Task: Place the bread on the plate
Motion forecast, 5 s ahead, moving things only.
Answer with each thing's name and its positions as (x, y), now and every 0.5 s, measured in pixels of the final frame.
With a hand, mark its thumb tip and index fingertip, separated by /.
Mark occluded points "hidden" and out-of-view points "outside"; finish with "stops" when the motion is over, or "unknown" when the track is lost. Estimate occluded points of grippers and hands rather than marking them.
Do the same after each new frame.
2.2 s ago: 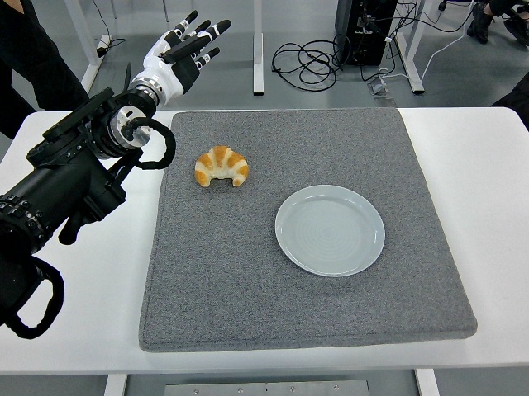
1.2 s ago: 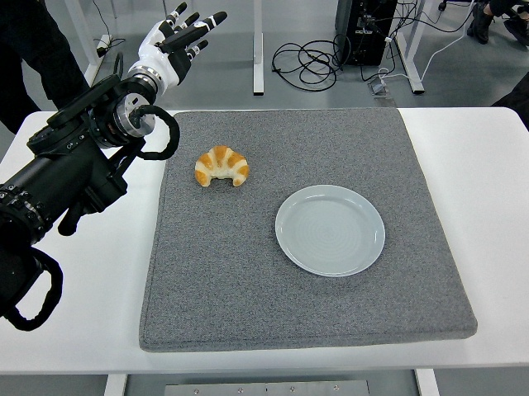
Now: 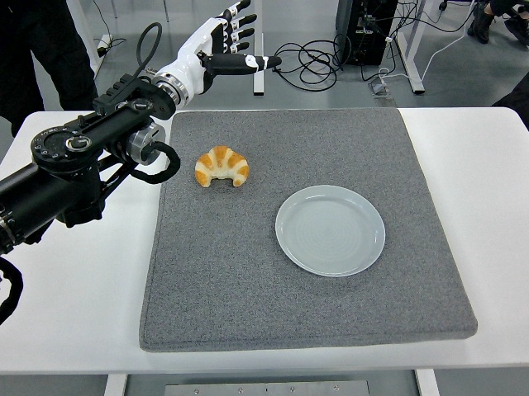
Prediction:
croissant: (222, 166) (222, 166) (222, 166) (222, 166) (222, 166) (222, 166) (222, 166) (223, 166) (229, 152) (235, 107) (230, 54)
white and black robot hand: (280, 61)/(249, 1) (255, 143)/(262, 69) (228, 174)/(250, 107) (219, 181)/(244, 116) (220, 186)/(245, 123) (225, 187)/(248, 126) (229, 184)/(249, 125) (230, 183)/(247, 134) (236, 168)/(252, 136) (241, 123)/(257, 97) (236, 72)/(252, 43)

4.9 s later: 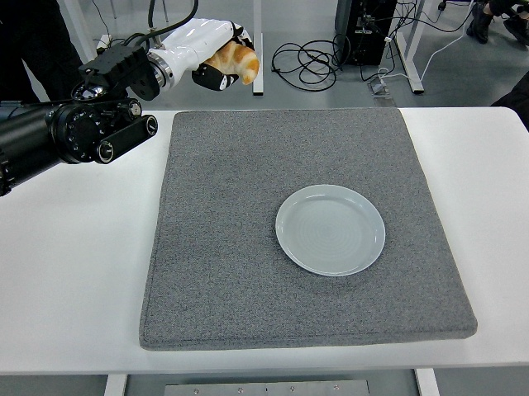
croissant: (231, 60) (227, 33) (231, 28) (284, 45) (293, 43) (325, 127) (337, 197) (328, 227) (319, 238) stops
white and black robot hand: (236, 78)/(253, 49) (232, 51)/(250, 21) (237, 46)/(255, 16) (289, 63)/(310, 32) (297, 61)/(320, 32) (325, 141)/(353, 119) (335, 207)/(366, 191) (326, 237)/(356, 222) (317, 249)/(346, 234) (317, 251)/(350, 231) (318, 250)/(365, 215)

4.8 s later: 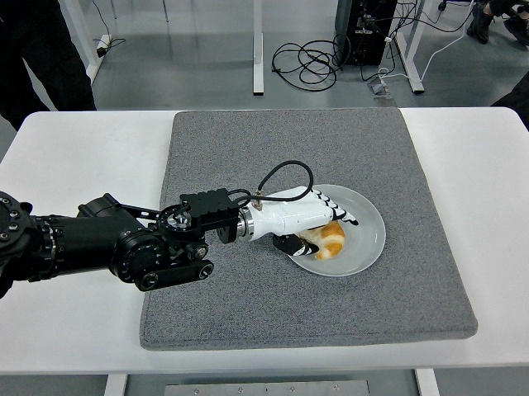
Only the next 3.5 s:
white and black robot hand: (318, 249)/(357, 224) (317, 250)/(377, 202) (364, 232)/(443, 180) (387, 171)/(462, 89) (325, 85)/(335, 34) (265, 19)/(228, 0) (228, 32)/(190, 11) (230, 42)/(198, 24)

